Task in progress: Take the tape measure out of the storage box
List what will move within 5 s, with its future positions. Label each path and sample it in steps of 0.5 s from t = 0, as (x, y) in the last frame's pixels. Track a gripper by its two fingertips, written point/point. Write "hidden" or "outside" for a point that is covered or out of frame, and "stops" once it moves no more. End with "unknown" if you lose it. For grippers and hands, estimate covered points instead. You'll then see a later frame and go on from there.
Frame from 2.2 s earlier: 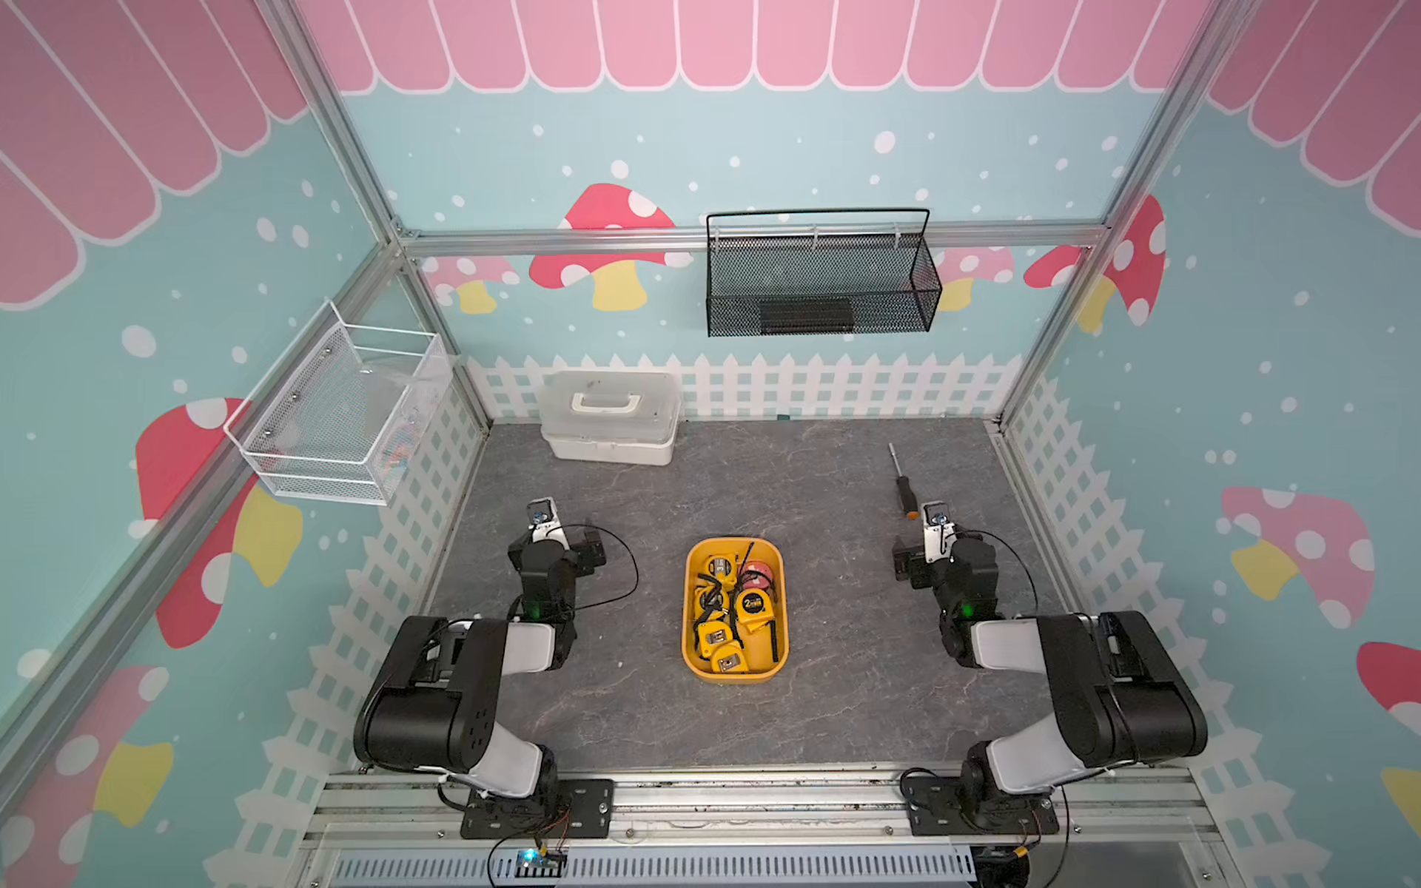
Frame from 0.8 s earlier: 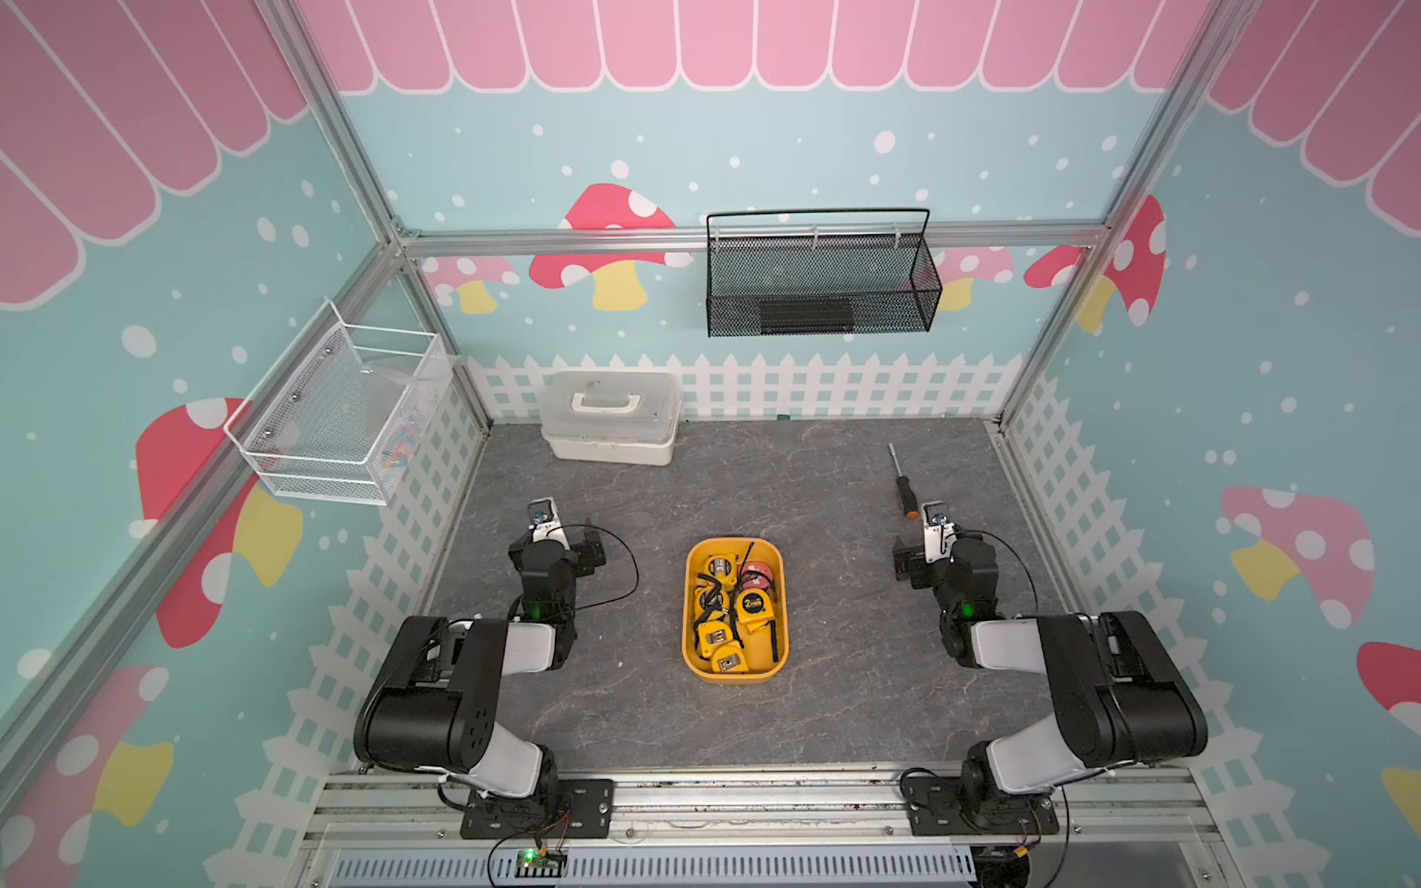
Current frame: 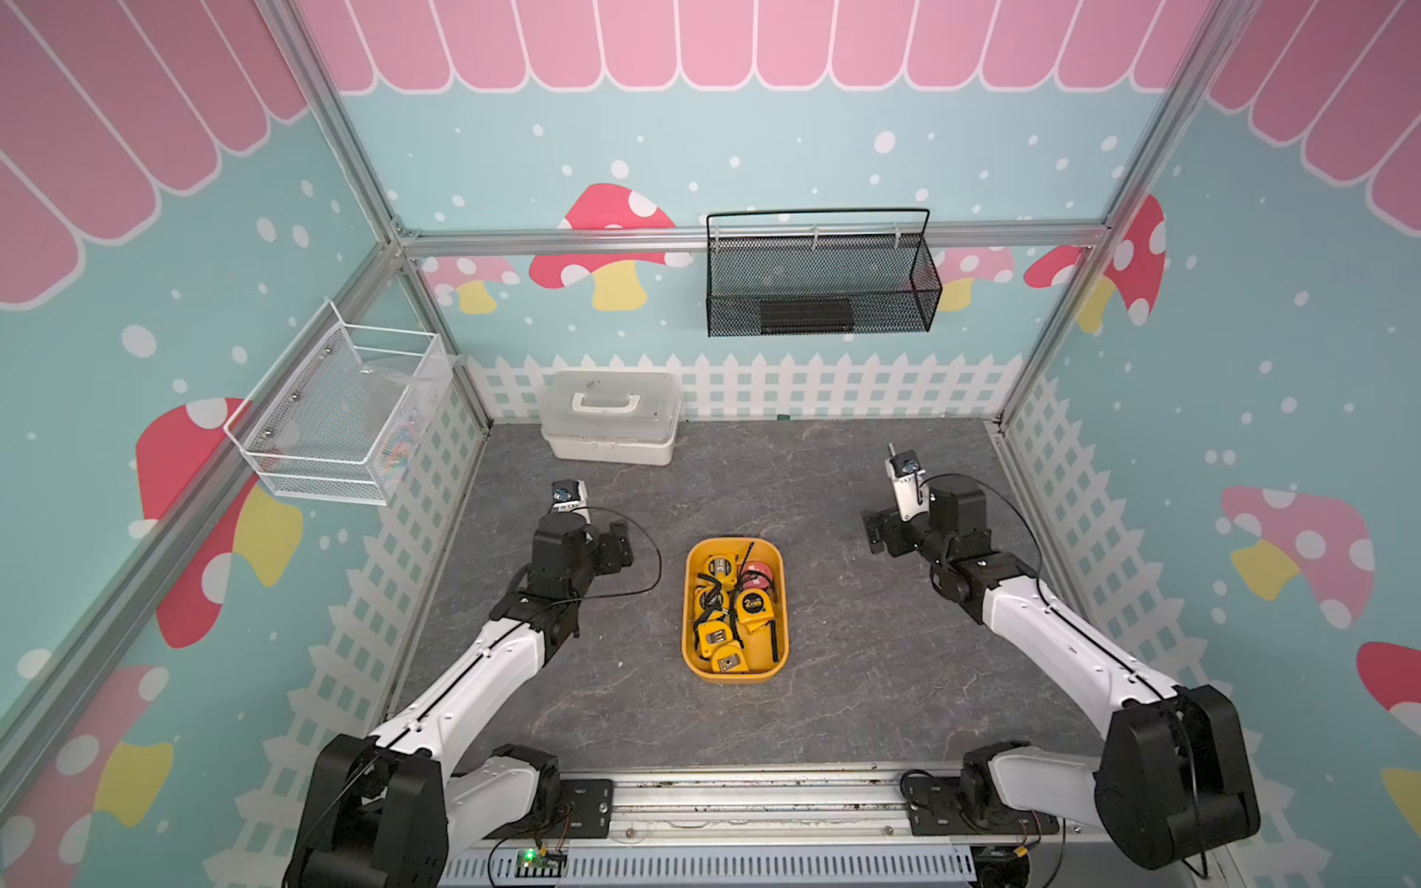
robot's left gripper: (576, 530)/(624, 523) (615, 545)/(652, 536) (673, 559)/(712, 563) (710, 580)/(749, 604) (729, 582)/(752, 625) (747, 584)/(762, 629) (756, 583)/(766, 624) (756, 592)/(763, 627) (755, 597)/(761, 626) (753, 578)/(760, 608) (745, 555)/(756, 585)
robot's right gripper: (864, 512)/(918, 494) (794, 575)/(830, 539) (788, 578)/(824, 541) (797, 573)/(839, 542) (815, 554)/(862, 531) (840, 554)/(889, 539) (843, 557)/(891, 544) (843, 558)/(891, 545) (844, 559)/(892, 546) (848, 543)/(896, 532) (828, 545)/(860, 546)

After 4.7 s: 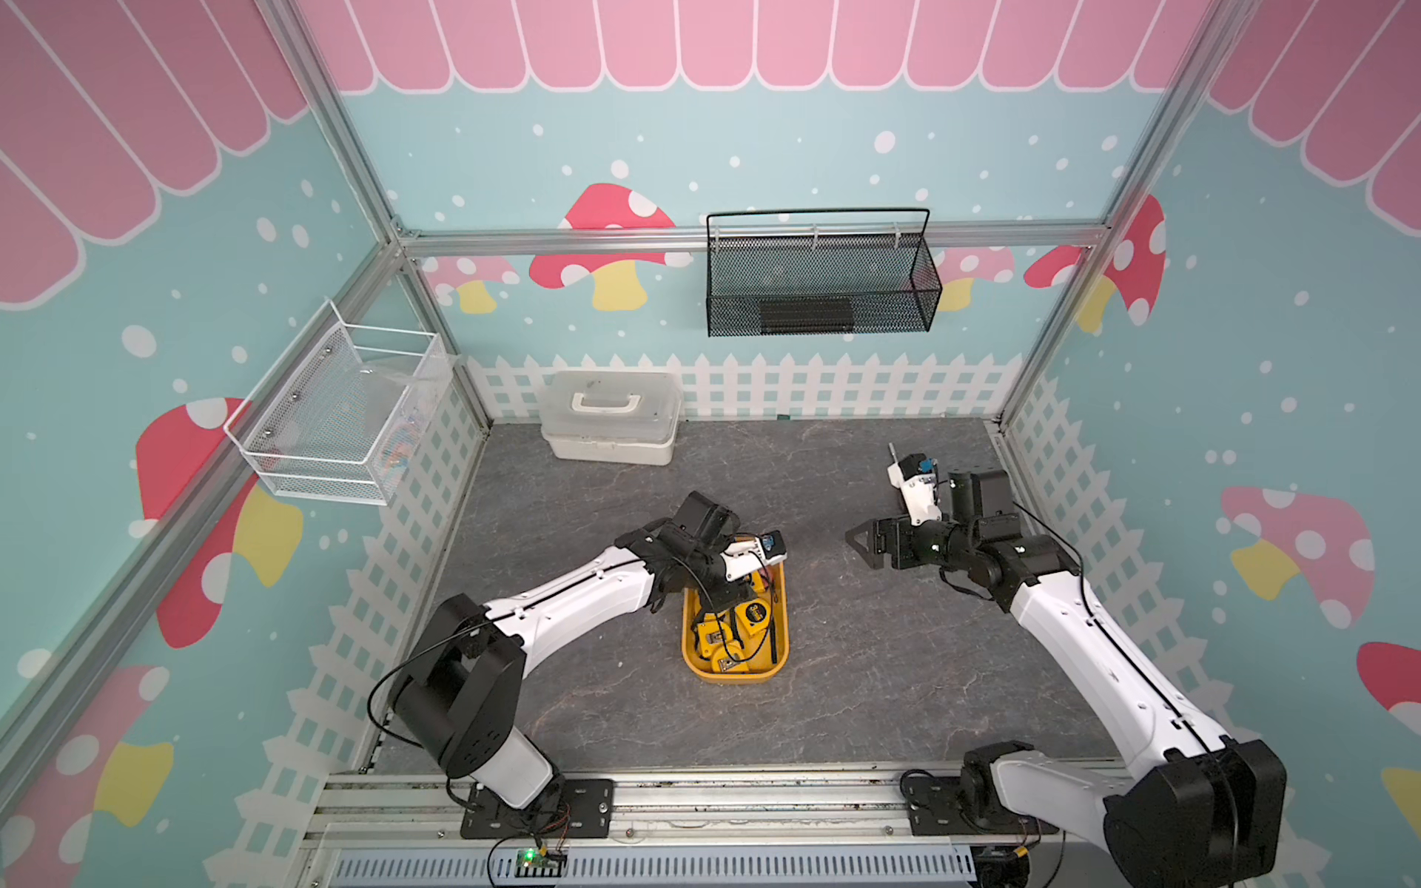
yellow tape measure with black strap: hidden (762, 566) (766, 566) (771, 566) (774, 566) (775, 566) (775, 566) (773, 568) (799, 552) (845, 538) (853, 562)
robot's left gripper: (744, 567)/(753, 597) (745, 550)/(757, 580) (758, 549)/(771, 579) (764, 546)/(777, 576) (768, 547)/(781, 577) (769, 551)/(782, 581) (769, 550)/(782, 580) (768, 545)/(784, 583) (747, 539)/(769, 586) (710, 537)/(736, 582) (709, 536)/(737, 580)
robot's right gripper: (847, 536)/(890, 529) (818, 543)/(844, 546) (786, 547)/(806, 549) (771, 550)/(786, 552) (766, 551)/(778, 553) (766, 552)/(774, 554) (768, 553)/(773, 554) (768, 554)/(773, 555) (787, 545)/(792, 547) (849, 525)/(855, 527) (854, 552)/(859, 555)

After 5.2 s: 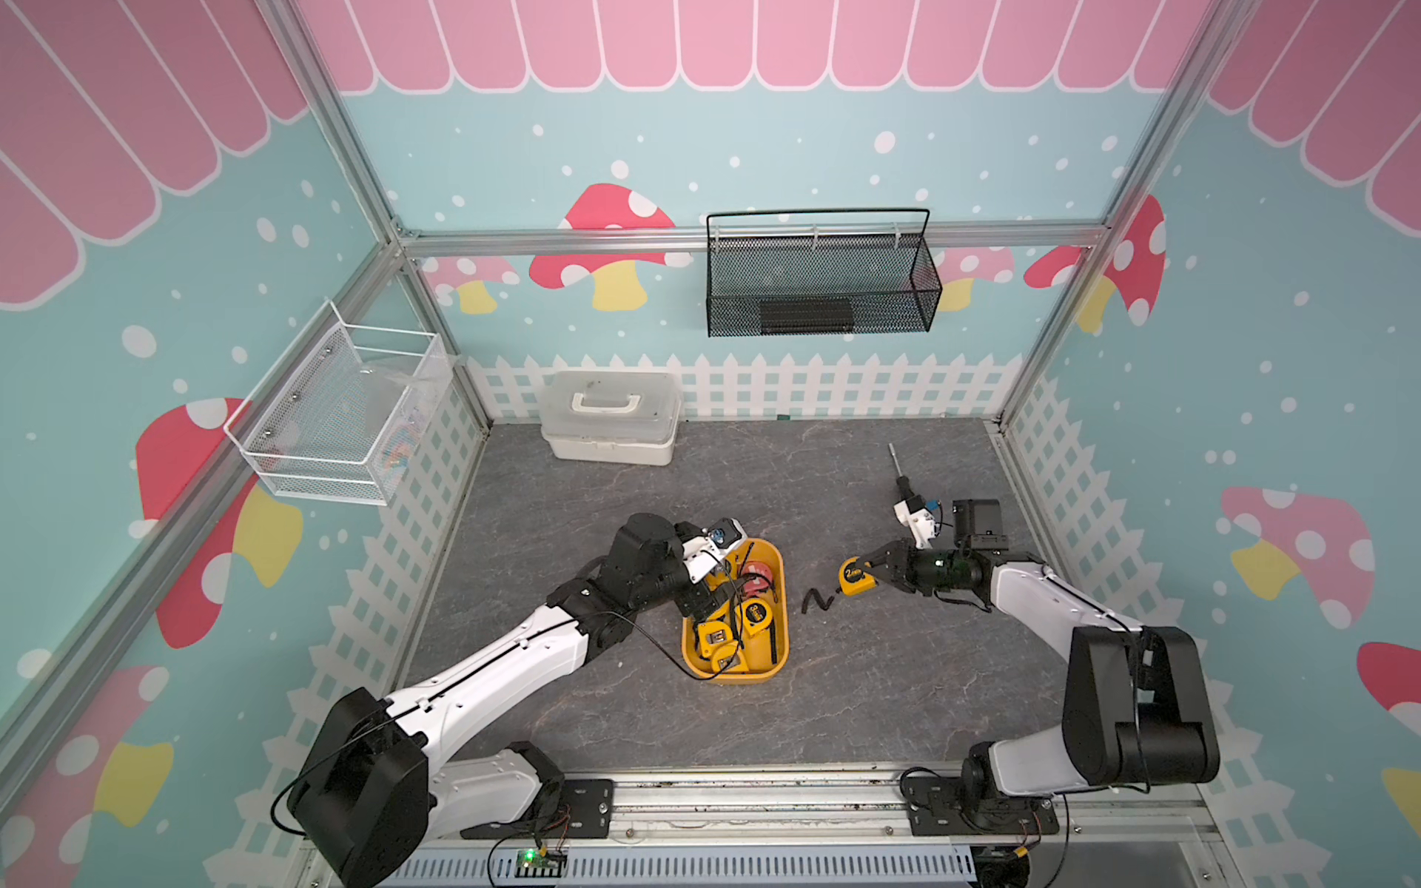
robot's left gripper: (713, 539)/(740, 582) (719, 546)/(746, 588) (720, 547)/(747, 589) (718, 552)/(745, 593) (712, 553)/(740, 593) (716, 545)/(749, 578) (731, 592)/(764, 624) (738, 596)/(772, 631) (740, 602)/(772, 635) stops
robot's right gripper: (858, 563)/(864, 567) (868, 579)/(875, 584) (872, 577)/(881, 585) (872, 579)/(888, 591) (879, 577)/(907, 595) (875, 562)/(907, 575) stops

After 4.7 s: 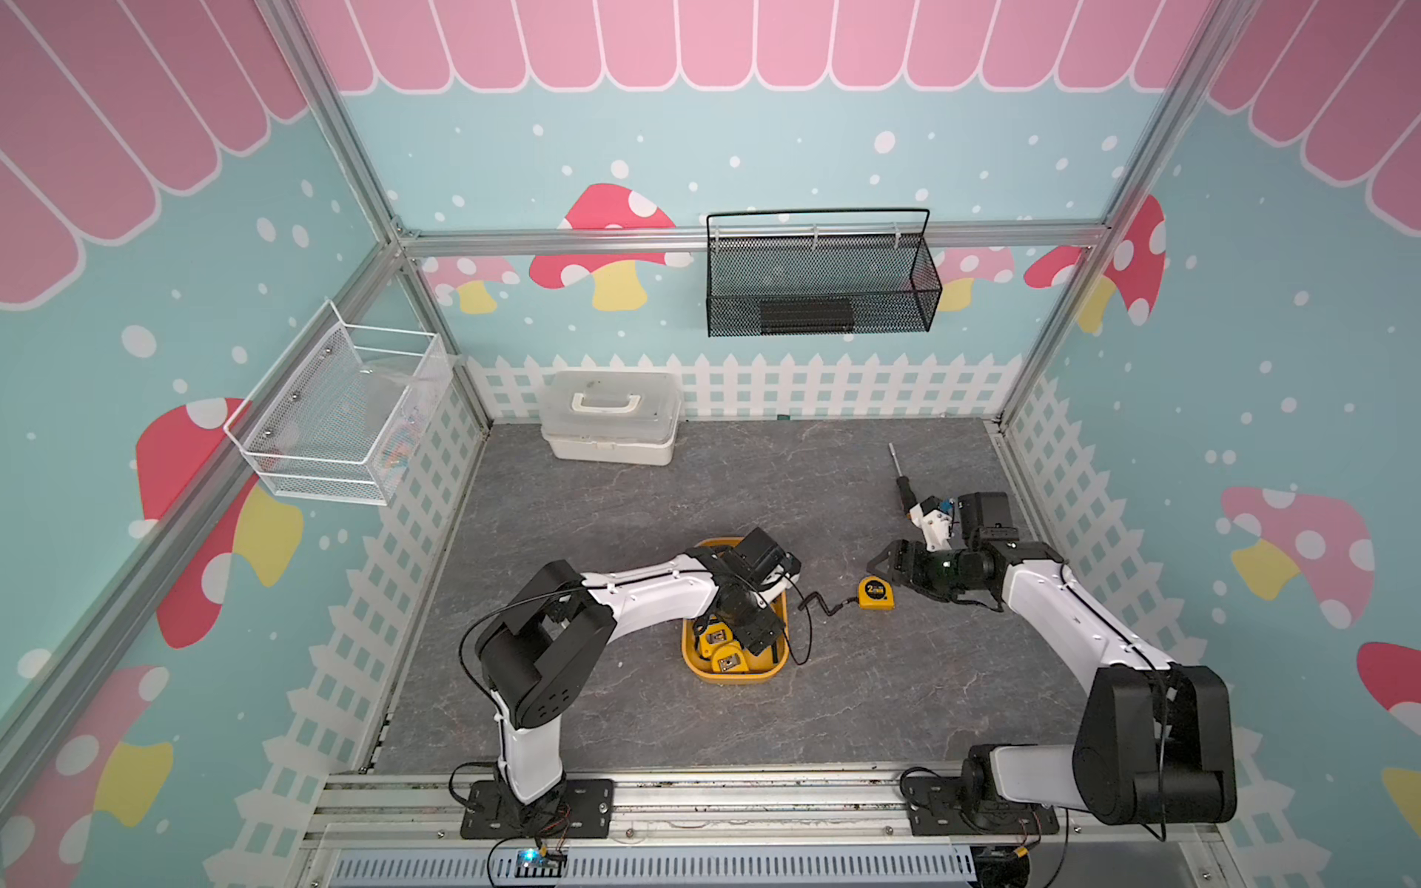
robot's left gripper: (744, 610)/(772, 641) (744, 612)/(768, 639) (744, 611)/(766, 636) (745, 602)/(766, 627) (744, 579)/(766, 607) (746, 571)/(768, 598) stops
robot's right gripper: (869, 567)/(900, 580) (868, 568)/(898, 580) (868, 568)/(898, 579) (867, 568)/(895, 579) (835, 559)/(859, 566) (789, 553)/(805, 558) (765, 557)/(780, 562) (757, 565)/(770, 569) stops

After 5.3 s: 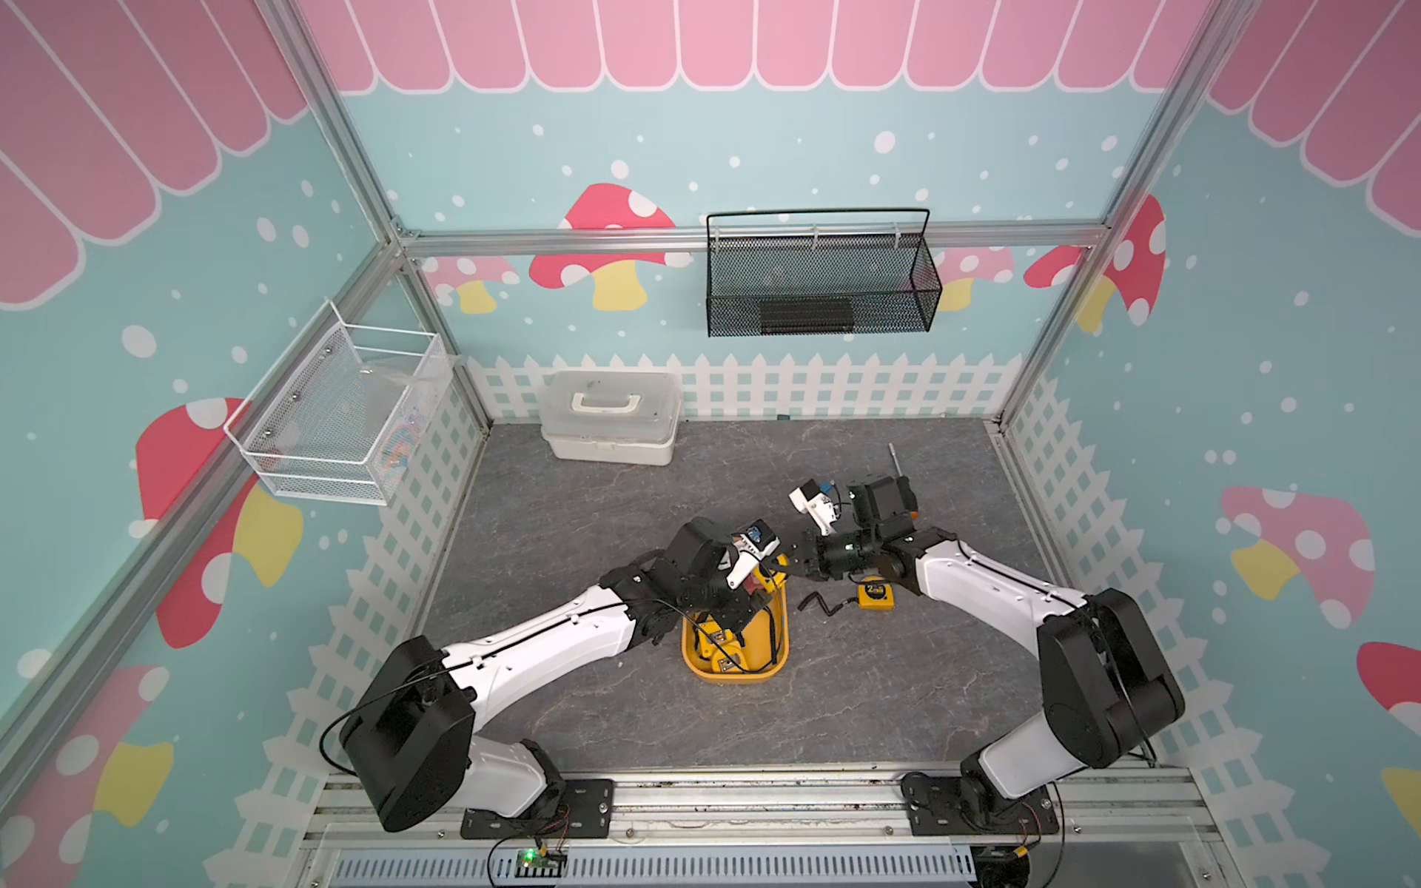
yellow tape measure with round black label: (775, 566) (848, 533) (900, 558) (921, 576) (927, 584) stops
robot's left gripper: (739, 566)/(768, 600) (730, 558)/(760, 590) (733, 558)/(763, 589) (733, 557)/(764, 587) (733, 556)/(764, 587) (733, 558)/(763, 589) (733, 557)/(763, 588) (730, 557)/(760, 588) (720, 555)/(752, 585) (698, 558)/(733, 584) (700, 580)/(735, 604)
robot's right gripper: (765, 562)/(772, 564) (844, 525)/(852, 529) (896, 551)/(905, 557) (917, 573)/(928, 580) (923, 577)/(933, 584) (922, 579)/(937, 588) (921, 578)/(944, 593) (923, 578)/(955, 596) (931, 582)/(969, 603) (931, 567)/(975, 587) (902, 570)/(945, 586)

